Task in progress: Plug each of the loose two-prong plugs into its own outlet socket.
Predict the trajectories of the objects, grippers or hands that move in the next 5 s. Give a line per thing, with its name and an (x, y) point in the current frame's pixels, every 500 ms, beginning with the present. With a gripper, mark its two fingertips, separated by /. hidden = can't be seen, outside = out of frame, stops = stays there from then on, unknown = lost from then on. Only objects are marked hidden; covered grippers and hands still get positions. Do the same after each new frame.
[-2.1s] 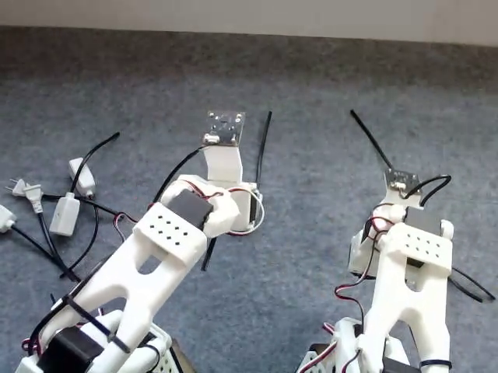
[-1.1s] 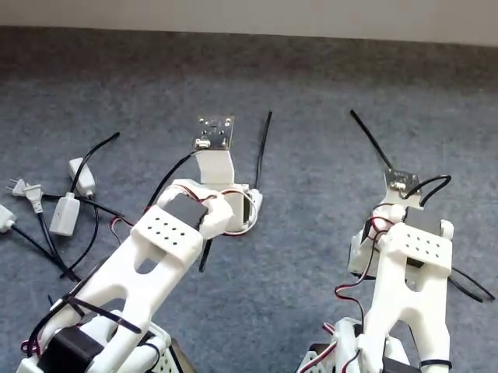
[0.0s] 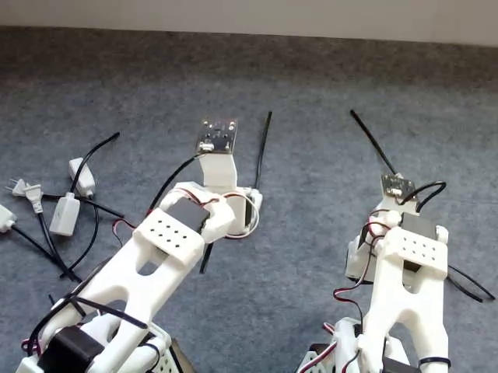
left gripper: (232, 207)/(245, 210) (234, 210)/(247, 213) (233, 211)/(247, 214) (233, 209)/(248, 211) (233, 206)/(250, 207) (233, 205)/(250, 206) (232, 207)/(248, 210) (231, 209)/(247, 213) (228, 211)/(247, 217) (225, 213)/(248, 222) (222, 215)/(249, 227)

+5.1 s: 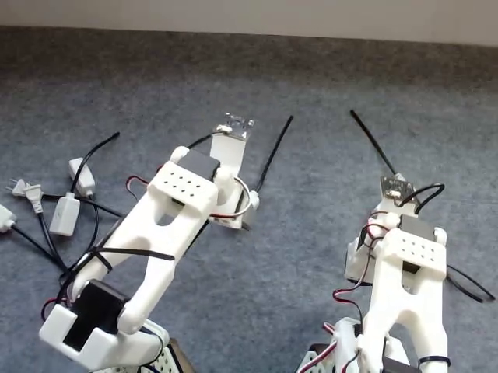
white outlet socket with black cord: (245, 207) (245, 207) (243, 201) (242, 192) (235, 154) (223, 105) (223, 107) (223, 109) stops
white two-prong plug with black cord: (237, 207) (238, 207) (236, 203) (236, 196) (229, 158) (216, 107) (218, 107) stops
left gripper: (221, 215)/(249, 228) (228, 206)/(266, 218) (229, 199)/(256, 206) (230, 193)/(250, 199) (221, 155)/(242, 161) (209, 106)/(229, 109) (209, 106)/(233, 109) (163, 84)/(203, 82) (78, 75)/(132, 64) (30, 134)/(79, 123) (1, 187)/(45, 170)

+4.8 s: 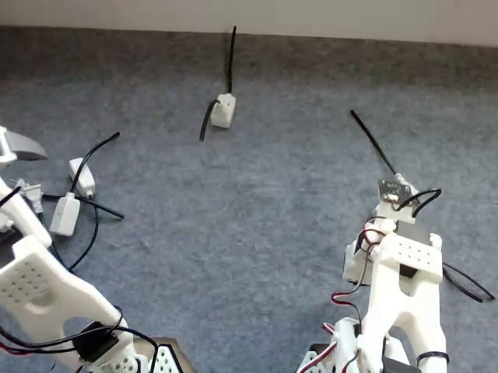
white outlet socket with black cord: (3, 218) (3, 218) (3, 218) (3, 219) (2, 219) (8, 213) (37, 189) (91, 202) (145, 215) (199, 228) (200, 228)
white outlet socket with black cord: (65, 215) (65, 215) (65, 215) (65, 215) (65, 215) (66, 215) (67, 214) (71, 215) (74, 216) stops
white outlet socket with black cord: (82, 176) (82, 176) (82, 176) (82, 176) (82, 176) (82, 176) (81, 176) (84, 175) (88, 174) stops
left gripper: (2, 169)/(47, 158) (0, 214)/(42, 189) (0, 225)/(31, 197) (0, 227)/(26, 202) (0, 228)/(17, 212) (5, 222)/(24, 206) (33, 199)/(61, 183) (84, 208)/(111, 200) (135, 217)/(161, 218) (187, 226)/(210, 235) (177, 222)/(216, 241)

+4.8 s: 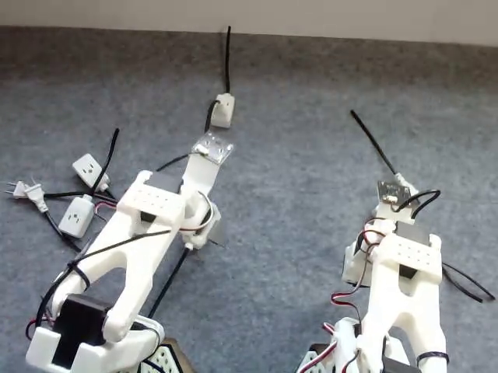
white outlet socket with black cord: (200, 228) (200, 228) (201, 232) (227, 249) (228, 249) (228, 249) (228, 249) (232, 257) (233, 260) (231, 256) (228, 253)
left gripper: (186, 227)/(224, 246) (163, 214)/(204, 233) (184, 232)/(222, 256) (214, 251)/(244, 278) (202, 235)/(234, 256) (168, 214)/(186, 224) (201, 235)/(217, 247) (188, 224)/(206, 237) (183, 221)/(202, 235) (191, 231)/(208, 243) (198, 240)/(213, 252)

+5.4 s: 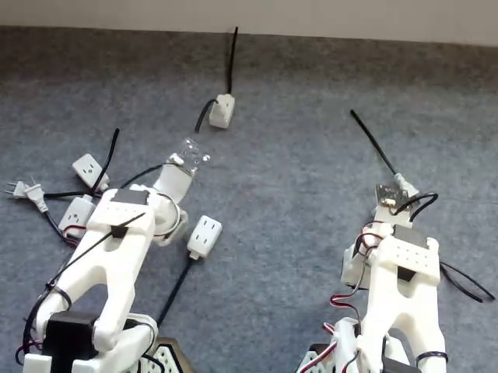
white two-prong plug with black cord: (37, 196) (37, 196) (37, 196) (37, 196) (36, 193) (37, 191) (45, 192) (87, 216) (133, 256) (138, 269) (134, 266)
left gripper: (165, 229)/(176, 237) (153, 200)/(165, 208) (51, 198)/(78, 191) (32, 203)/(54, 198) (28, 199)/(48, 192) (31, 195)/(48, 187) (39, 193)/(55, 192) (77, 214)/(88, 224) (119, 251)/(123, 269) (123, 263)/(129, 283) (121, 258)/(132, 283)

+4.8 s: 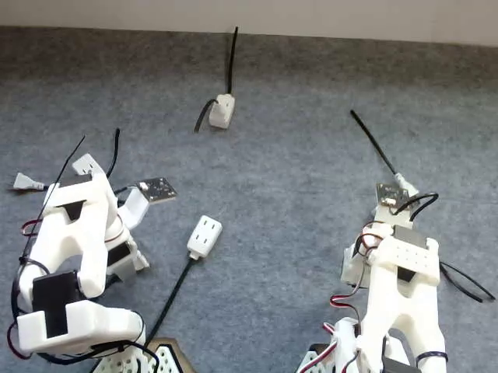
left gripper: (119, 260)/(127, 280) (124, 256)/(140, 288) (127, 258)/(136, 282) (130, 249)/(138, 267) (132, 246)/(143, 263) (132, 243)/(144, 260) (131, 240)/(145, 257) (127, 237)/(145, 256) (131, 235)/(141, 247) (126, 209)/(135, 216) (136, 159)/(142, 153)
right gripper: (371, 256)/(381, 259) (371, 256)/(381, 259) (371, 256)/(381, 259) (371, 256)/(381, 259) (371, 256)/(381, 259) (371, 256)/(381, 259) (371, 256)/(381, 259) (371, 256)/(381, 259) (371, 256)/(381, 259) (369, 257)/(378, 259) (359, 257)/(368, 259)

